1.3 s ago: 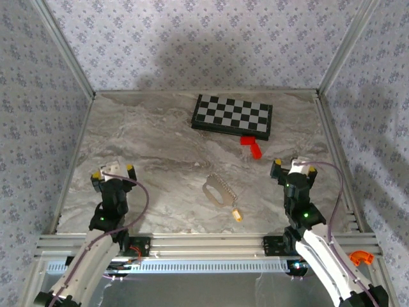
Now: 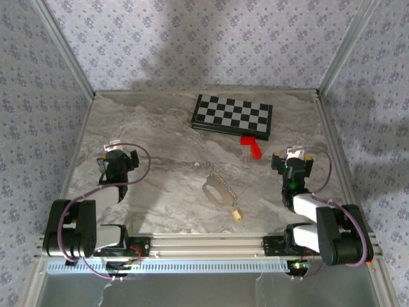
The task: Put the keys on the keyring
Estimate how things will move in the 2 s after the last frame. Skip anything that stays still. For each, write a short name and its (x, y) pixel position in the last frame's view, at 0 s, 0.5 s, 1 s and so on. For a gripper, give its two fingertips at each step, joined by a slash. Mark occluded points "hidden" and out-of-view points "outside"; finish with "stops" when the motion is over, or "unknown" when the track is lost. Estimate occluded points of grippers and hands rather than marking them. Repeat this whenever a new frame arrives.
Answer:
robot's right gripper: (280, 154)/(303, 158) (277, 151)/(300, 154) (277, 142)/(299, 145) stops

